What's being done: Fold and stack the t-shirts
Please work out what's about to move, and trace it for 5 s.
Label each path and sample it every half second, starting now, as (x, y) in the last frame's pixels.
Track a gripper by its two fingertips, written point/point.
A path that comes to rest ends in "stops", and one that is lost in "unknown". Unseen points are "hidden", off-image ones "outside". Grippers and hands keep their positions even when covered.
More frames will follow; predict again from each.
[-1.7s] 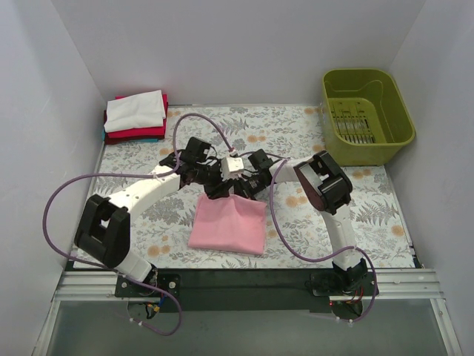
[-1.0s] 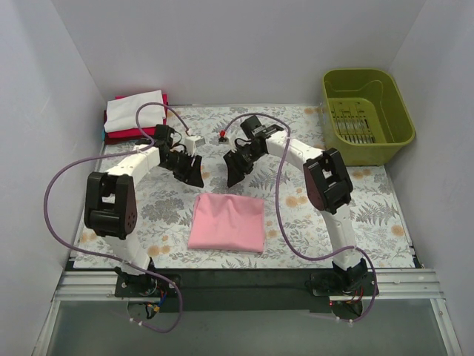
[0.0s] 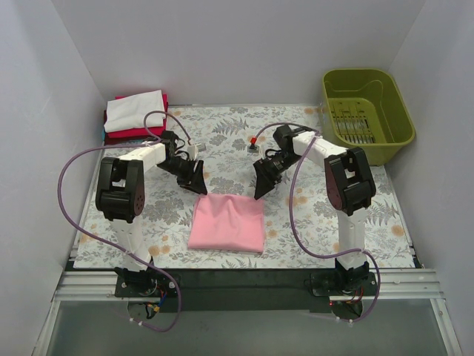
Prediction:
pink folded t-shirt: (227, 222) (227, 222) (225, 217) (227, 212) (230, 203) (230, 203) (230, 203) (232, 203) (232, 204) (231, 204) (234, 198)
robot's left gripper: (202, 193)/(207, 193) (201, 191)/(201, 191) (196, 189)/(196, 189) (195, 189)/(196, 189) (192, 170)/(205, 171) (222, 211)/(232, 203) (214, 234)/(227, 220) (219, 213)/(231, 204) (213, 224)/(227, 210) (217, 189)/(230, 179) (210, 185)/(221, 172)
robot's right gripper: (254, 198)/(258, 194) (258, 201)/(258, 200) (255, 190)/(255, 190) (257, 188)/(257, 188) (258, 166)/(268, 159) (243, 210)/(248, 210) (244, 222)/(254, 228) (242, 205)/(248, 205) (231, 218)/(241, 222) (238, 173)/(244, 173) (242, 176)/(251, 177)

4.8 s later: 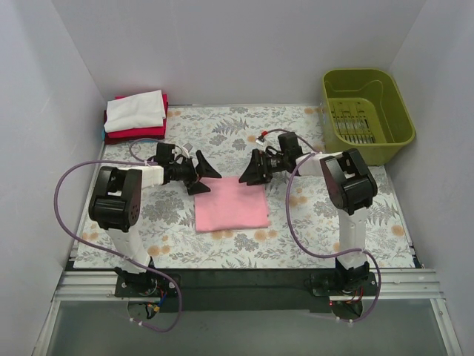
pink folded t-shirt: (231, 204) (239, 189) (239, 189) (239, 188) (239, 188) (240, 188) (247, 184) (247, 187) (242, 189) (240, 189) (238, 186)
robot's left gripper: (210, 190)/(221, 177) (198, 161)/(213, 152) (163, 154)/(182, 144) (163, 184)/(181, 172) (162, 185)/(180, 173) (164, 190)/(182, 178) (178, 198)/(190, 181) (195, 197)/(203, 177) (208, 182)/(213, 171) (212, 177)/(216, 169) (216, 172)/(217, 171)
robot's right gripper: (240, 180)/(248, 183) (249, 162)/(259, 160) (212, 196)/(219, 173) (212, 218)/(215, 203) (206, 218)/(207, 207) (208, 210)/(208, 210) (210, 197)/(210, 197) (209, 195)/(209, 195) (204, 191)/(204, 191) (202, 187)/(202, 187) (203, 186)/(203, 185)

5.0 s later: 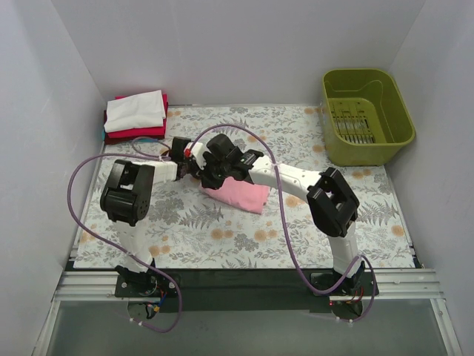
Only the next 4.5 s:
pink folded t-shirt: (238, 186) (209, 144) (180, 117) (173, 106) (155, 93) (148, 91) (140, 98) (138, 104) (137, 107) (136, 109)
robot's left gripper: (216, 170)/(217, 169) (195, 122)/(197, 122) (173, 100)/(174, 100) (168, 88)/(170, 88) (150, 75)/(152, 75) (136, 73)/(137, 74) (125, 84)/(127, 84) (119, 91)/(120, 92) (106, 86)/(126, 93) (113, 77)/(137, 82)
robot's right gripper: (203, 186)/(204, 183) (237, 172)/(250, 153) (249, 181)/(262, 163) (249, 181)/(262, 163) (249, 181)/(262, 162) (248, 182)/(261, 164) (247, 181)/(260, 163) (247, 182)/(260, 163) (247, 182)/(260, 163) (262, 173)/(277, 156)

